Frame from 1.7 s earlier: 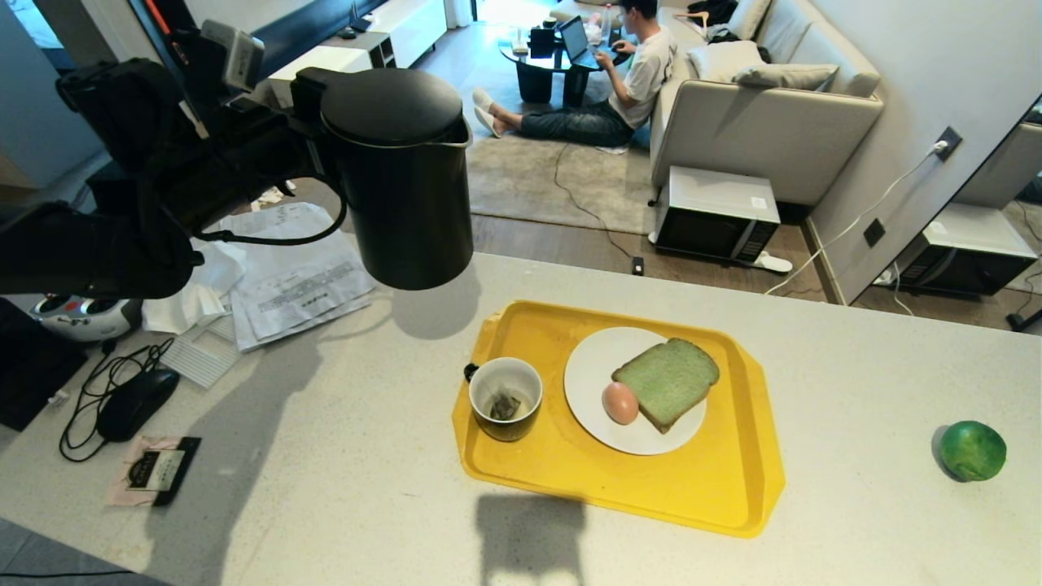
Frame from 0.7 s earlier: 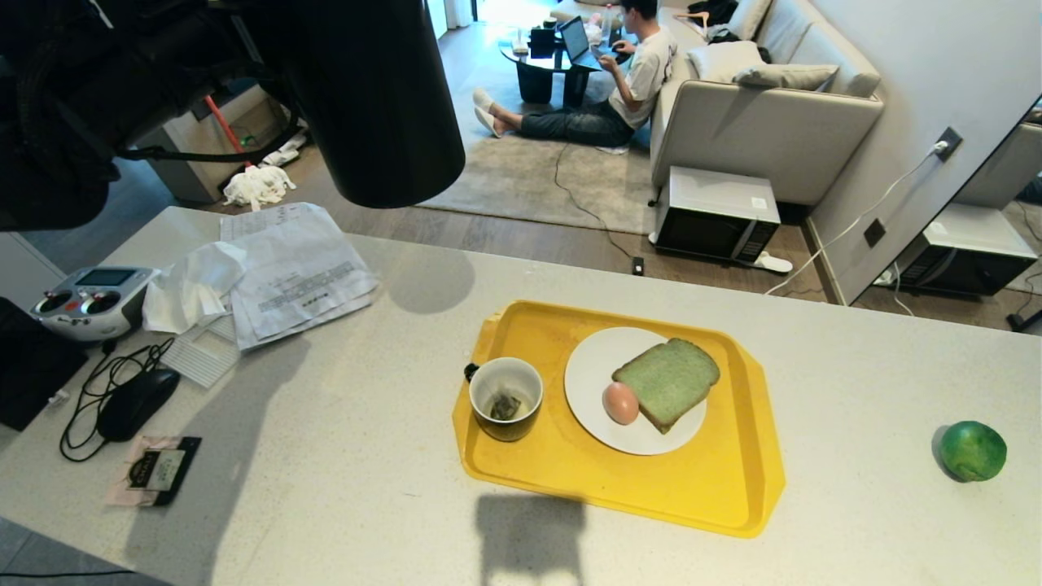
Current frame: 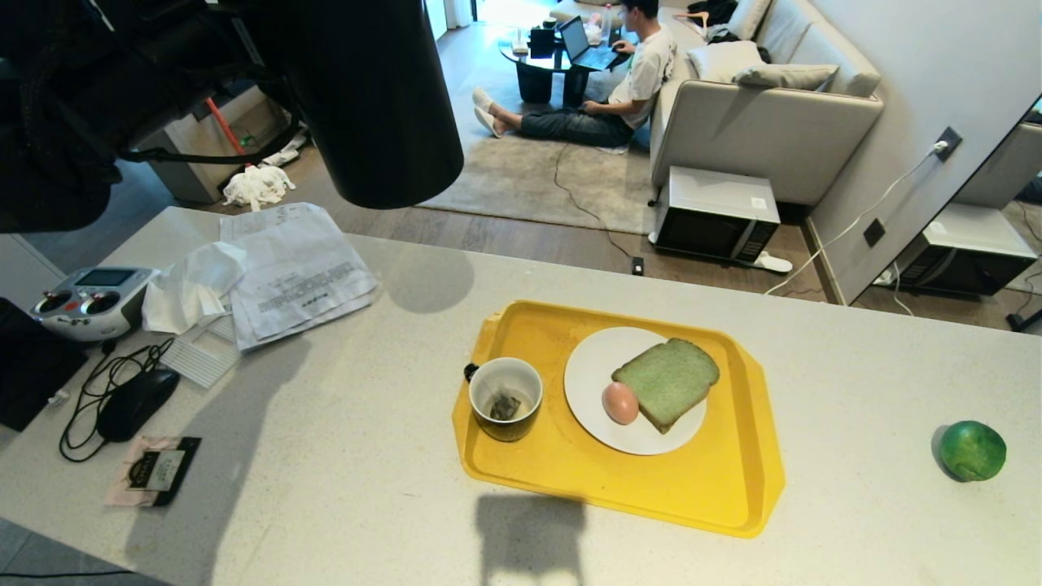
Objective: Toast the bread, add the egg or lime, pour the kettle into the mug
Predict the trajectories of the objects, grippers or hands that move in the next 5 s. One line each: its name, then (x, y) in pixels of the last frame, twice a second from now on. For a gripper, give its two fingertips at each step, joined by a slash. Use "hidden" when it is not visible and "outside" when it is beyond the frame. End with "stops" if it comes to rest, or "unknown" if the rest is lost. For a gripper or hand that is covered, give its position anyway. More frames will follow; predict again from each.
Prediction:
black electric kettle: (366, 81) (366, 81) (359, 100) (386, 164) (422, 205) (435, 211) (434, 242) (418, 273) (410, 308) (392, 323) (383, 325)
robot's left gripper: (279, 13)/(298, 14) (277, 13)/(296, 14) (280, 38)/(298, 39) (327, 103)/(344, 109) (364, 139)/(380, 148) (377, 135)/(392, 144) (375, 167)/(389, 177) (373, 191)/(385, 204) (379, 221)/(388, 237) (366, 235)/(374, 252) (349, 231)/(355, 249)

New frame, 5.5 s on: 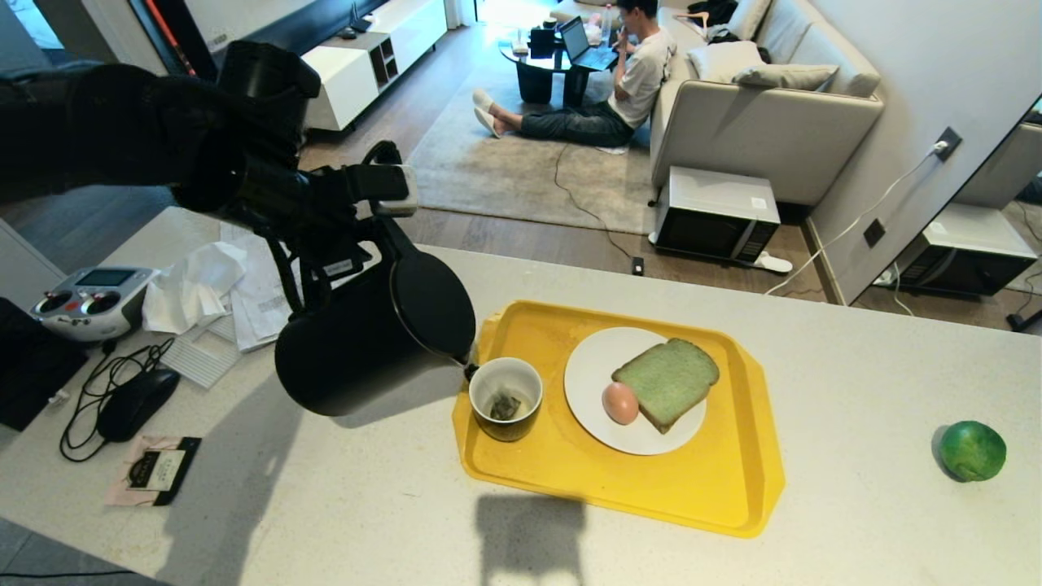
black electric kettle: (374, 327) (397, 320) (412, 326) (413, 330) (410, 333) (405, 327) (400, 312) (380, 291) (348, 278) (305, 270) (300, 251)
robot's left gripper: (363, 236)/(368, 255) (393, 229)/(397, 248) (412, 236)/(414, 255) (412, 238)/(414, 257) (408, 241)/(410, 260) (405, 237)/(407, 256) (396, 223)/(399, 243) (368, 204)/(374, 224) (303, 188)/(314, 205) (229, 204)/(243, 218) (226, 181)/(243, 189)

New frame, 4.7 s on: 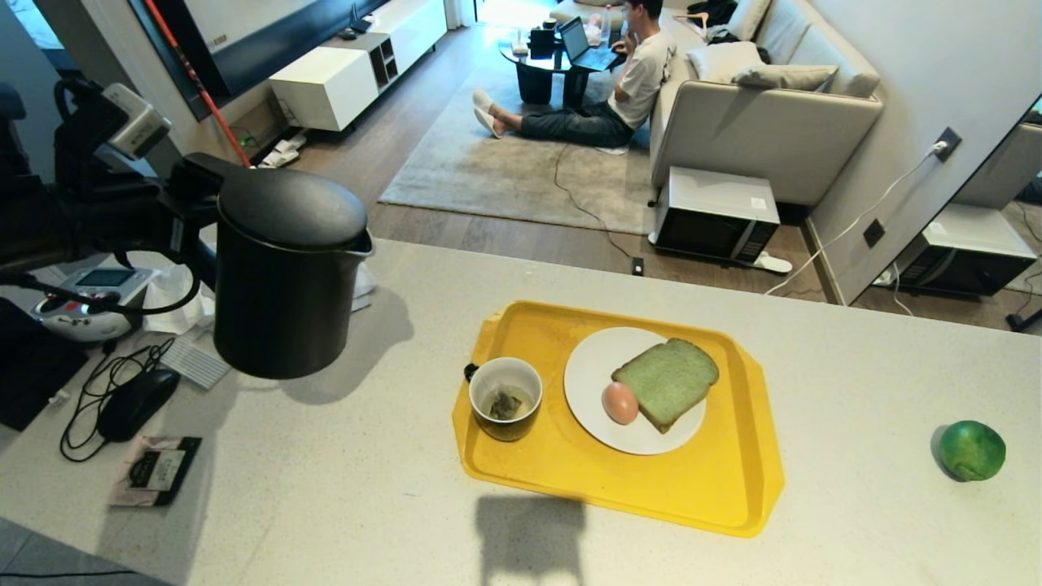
black electric kettle: (285, 267) (311, 244) (355, 243) (391, 250) (418, 257) (435, 262) stops
robot's left gripper: (220, 196)/(236, 207) (241, 182)/(258, 189) (292, 190)/(308, 195) (333, 197)/(348, 201) (365, 211)/(379, 214) (376, 218)/(389, 220) (375, 217)/(389, 220) (358, 215)/(398, 222) (349, 230)/(402, 240) (333, 232)/(394, 245) (331, 196)/(360, 202)

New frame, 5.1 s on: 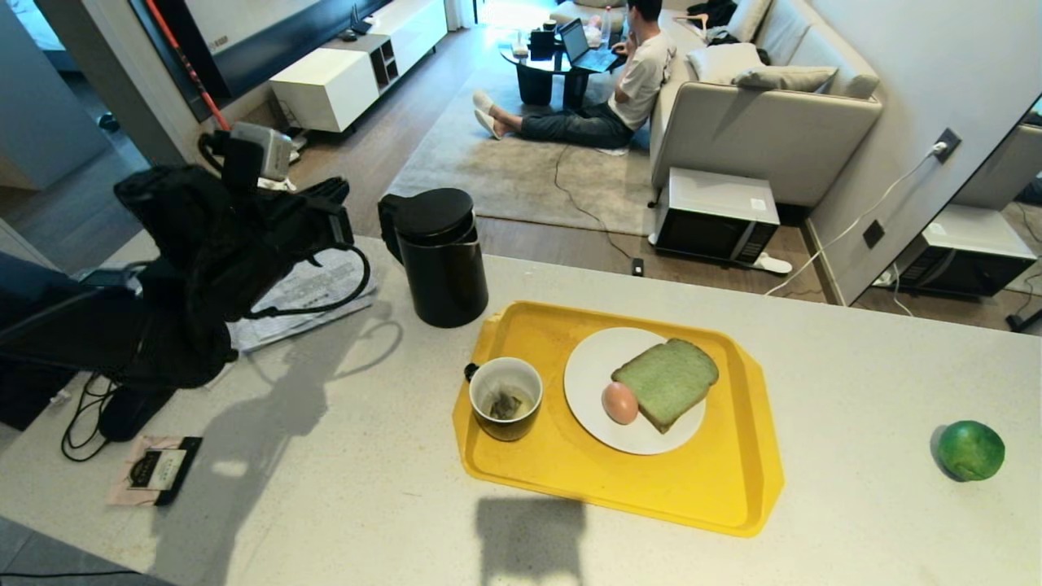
robot's left gripper: (347, 187)/(348, 188) (356, 118)/(358, 119) (408, 172)/(410, 172) (433, 207)/(434, 207) (451, 228)/(452, 228) (444, 191)/(445, 191) (441, 103)/(442, 103) outside (160, 173)/(163, 175) outside outside

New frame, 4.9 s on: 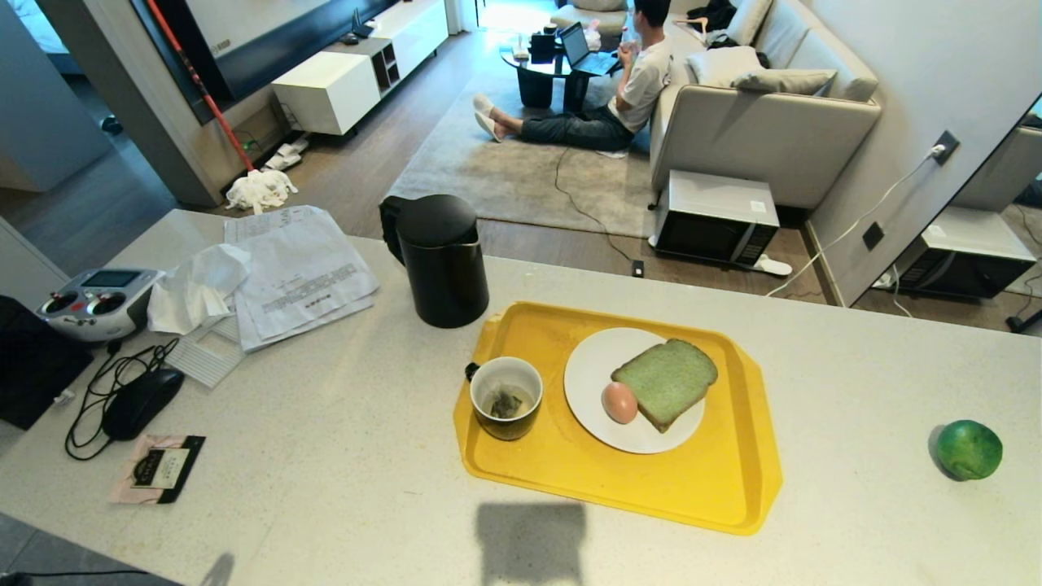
black electric kettle: (438, 259) (438, 259) (438, 259) (438, 259) (438, 259) (438, 259) (438, 259) (420, 263) (397, 268) (373, 274) (368, 275)
robot's left gripper: (19, 577)/(22, 578) outside outside outside stops

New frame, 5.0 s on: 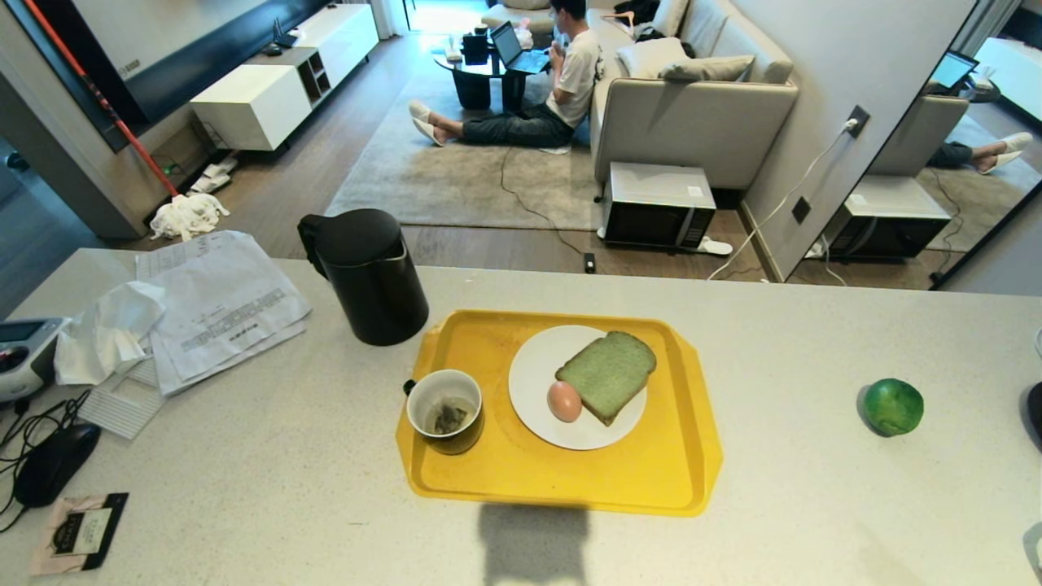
black electric kettle: (368, 275) (368, 275) (367, 272) (366, 269) (364, 266) (331, 274) (262, 294) (248, 295) stops

